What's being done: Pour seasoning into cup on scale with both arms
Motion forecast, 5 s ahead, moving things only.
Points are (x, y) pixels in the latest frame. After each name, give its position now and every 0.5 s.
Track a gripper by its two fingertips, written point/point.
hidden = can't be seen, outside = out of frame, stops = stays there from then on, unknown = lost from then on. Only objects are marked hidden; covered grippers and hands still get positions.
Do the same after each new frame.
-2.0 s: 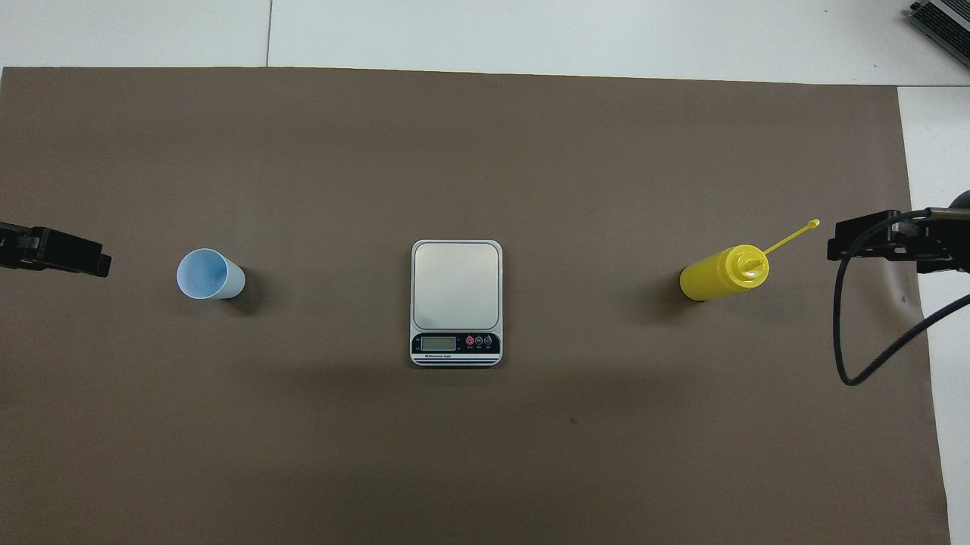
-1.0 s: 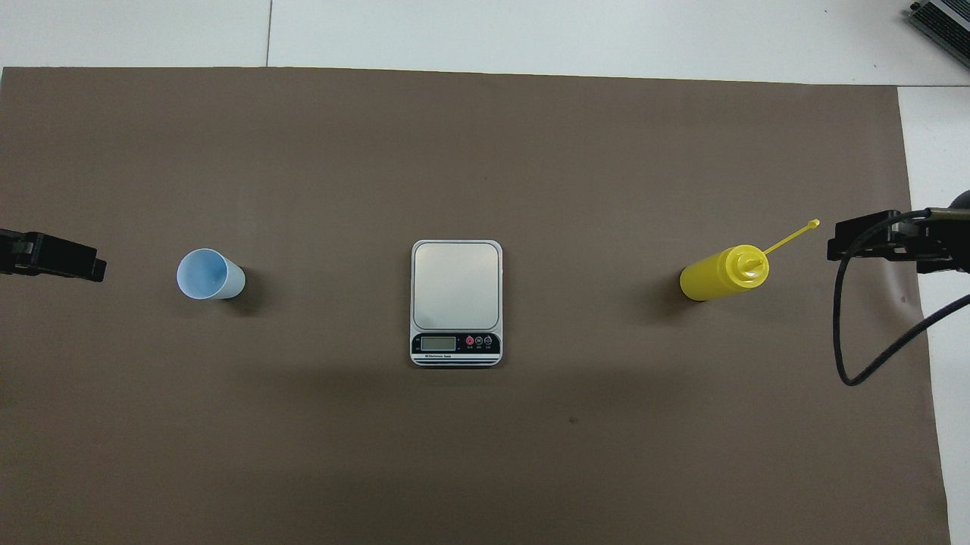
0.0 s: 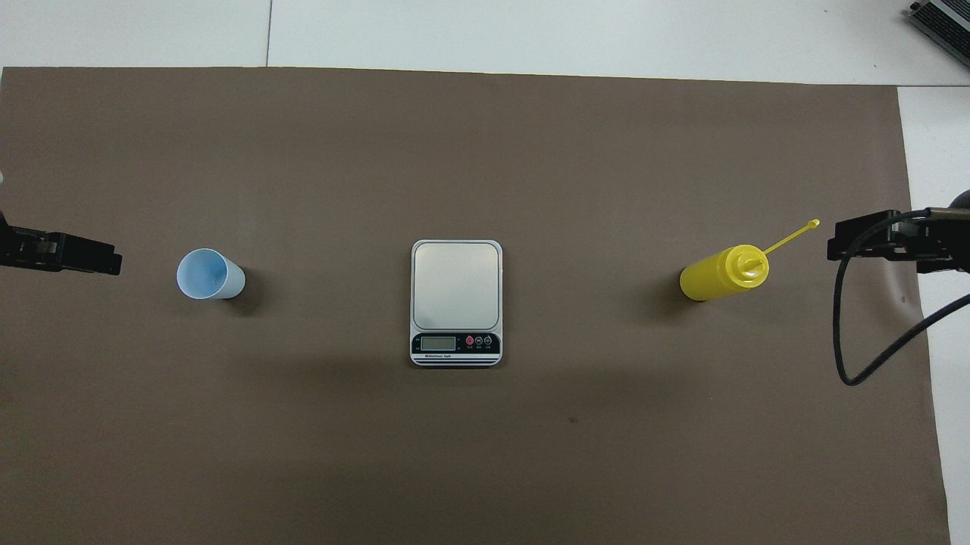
light blue cup: (211, 274) (211, 274) (211, 274) (211, 274) (211, 274) (211, 274) (210, 274) (205, 261) (204, 249) (285, 238) (381, 249)
robot's left gripper: (111, 262)/(28, 256) (111, 252)/(32, 249) (126, 241)/(52, 241) (168, 244)/(105, 253) (184, 254)/(125, 269) (200, 277)/(144, 293) (197, 285)/(166, 294) (173, 278)/(171, 279) (174, 254)/(172, 254) (265, 241)/(262, 242) (371, 252)/(369, 252)

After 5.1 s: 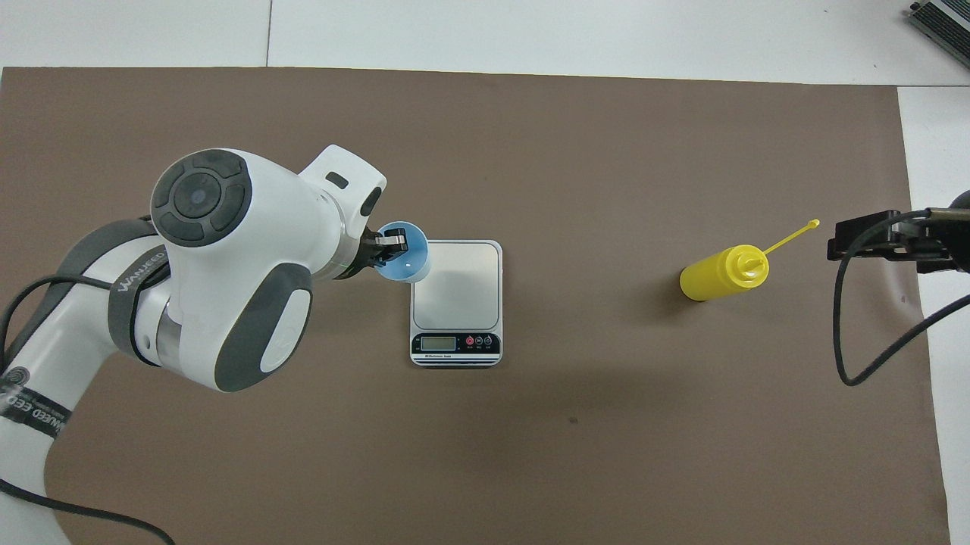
light blue cup: (402, 251) (447, 274) (449, 279) (453, 284) stops
robot's left gripper: (380, 256)/(378, 256) (425, 277)/(422, 277) (427, 282)/(425, 283) (434, 288)/(432, 289) (435, 288)/(432, 289) (432, 285)/(425, 287) (442, 269)/(392, 284) (369, 234)/(308, 254) (251, 241)/(180, 253) (157, 265)/(77, 269) (113, 262)/(26, 264)
robot's right gripper: (921, 260)/(836, 249) (921, 260)/(836, 249) (921, 260)/(836, 249) (921, 260)/(836, 249) (921, 260)/(836, 249) (921, 260)/(836, 249) (921, 260)/(836, 249) (925, 290)/(840, 278) (924, 286)/(841, 281) (853, 271)/(789, 292) (808, 264)/(762, 295)

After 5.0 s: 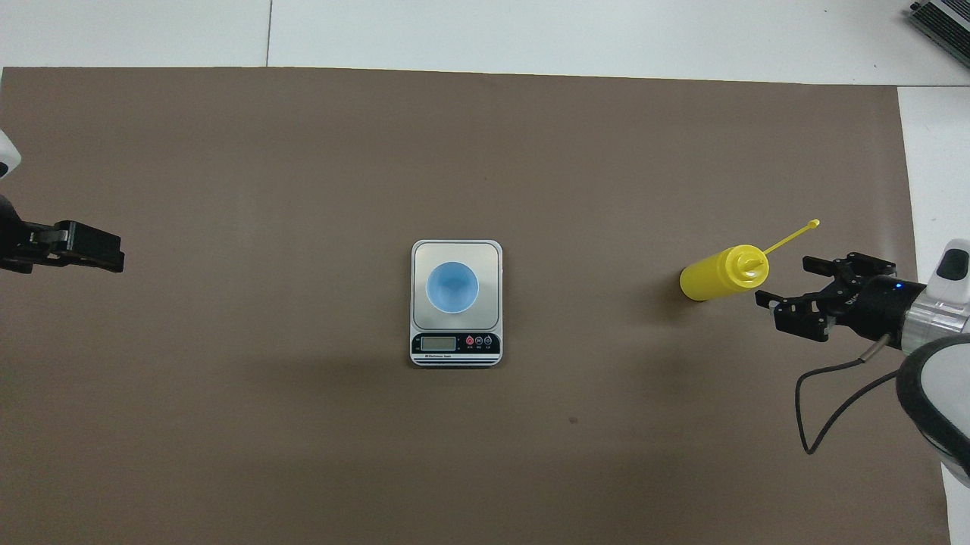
yellow squeeze bottle: (724, 272) (724, 266) (723, 269) (718, 261) (711, 234) (649, 216) (615, 212) (618, 201) (634, 187) (623, 181) (593, 196)
robot's left gripper: (113, 260)/(26, 262) (121, 261)/(36, 258) (110, 258)/(26, 257) (101, 259)/(14, 259) (93, 260)/(6, 261) (77, 258)/outside (69, 261)/outside stops
robot's right gripper: (804, 262)/(760, 294) (765, 250)/(730, 284) (723, 251)/(692, 285) (704, 246)/(685, 269) (694, 218)/(674, 238) (649, 200)/(623, 221) (614, 193)/(588, 215) (620, 178)/(597, 204) (645, 157)/(625, 187) (620, 163)/(598, 191) (612, 182)/(591, 210)

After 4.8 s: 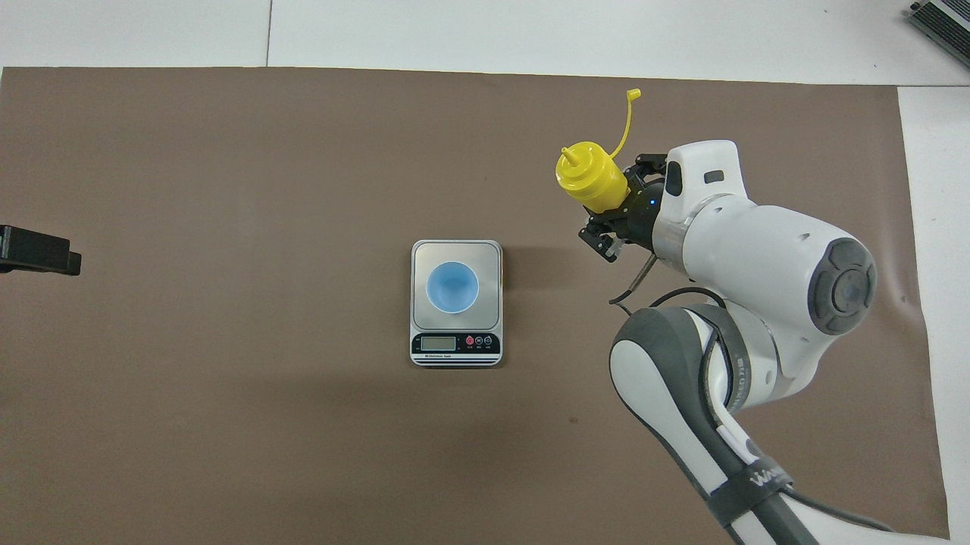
yellow squeeze bottle: (605, 189) (571, 209) (567, 226) (556, 226) (535, 236) (526, 245) (525, 241) (533, 224) (559, 231) (583, 235) (606, 229)
robot's right gripper: (609, 176)/(588, 204) (595, 194)/(577, 223) (575, 198)/(572, 229) (560, 196)/(567, 225) (535, 207)/(551, 232) (526, 212)/(546, 235) (525, 208)/(545, 230) (535, 196)/(551, 222) (568, 202)/(569, 234) (597, 214)/(584, 246) (627, 217)/(608, 245)

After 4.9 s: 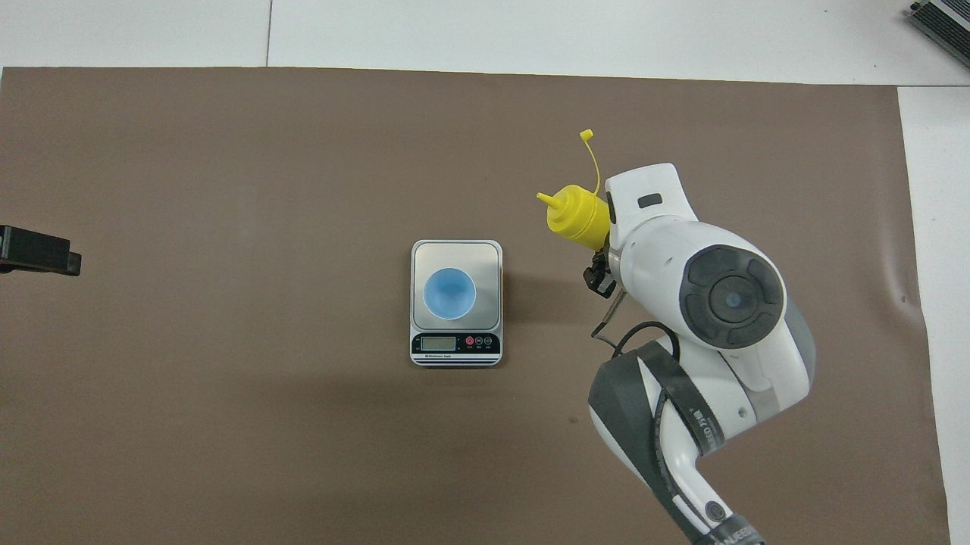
yellow squeeze bottle: (599, 230) (635, 224) (657, 227) (691, 231) (711, 238) (711, 241) (695, 244) (687, 246) (686, 249) (690, 256) (699, 262)
robot's right gripper: (622, 215)/(603, 244) (642, 215)/(622, 241) (655, 221)/(638, 246) (684, 224)/(668, 248) (701, 231)/(686, 254) (695, 230)/(680, 253) (677, 232)/(661, 254) (669, 234)/(653, 255) (674, 231)/(655, 257) (700, 225)/(668, 266) (726, 248)/(695, 288)

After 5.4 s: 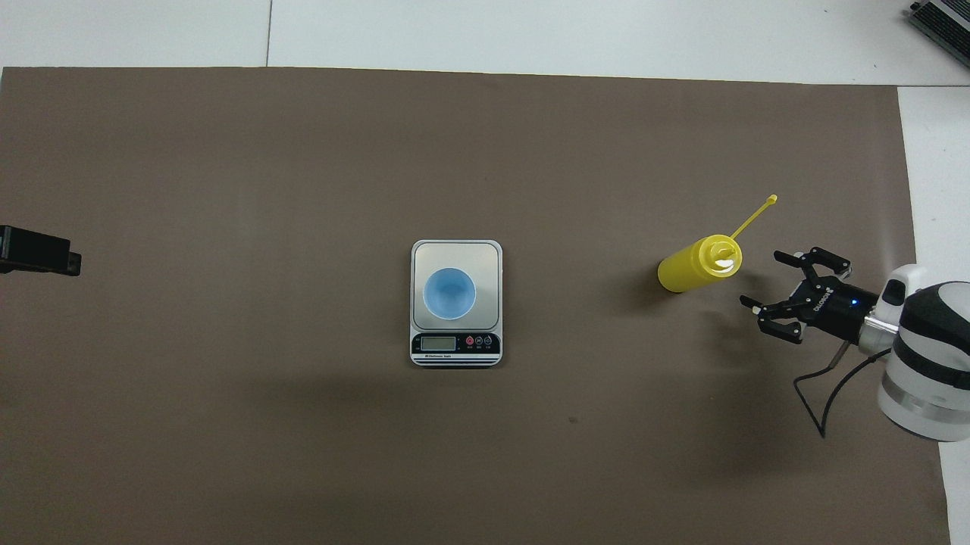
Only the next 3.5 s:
robot's right gripper: (776, 254)/(744, 296) (825, 238)/(792, 286) (845, 229)/(807, 275) (852, 226)/(795, 245) (877, 230)/(797, 234) (924, 238)/(833, 240) (933, 241)/(843, 241) (905, 249)/(820, 250)

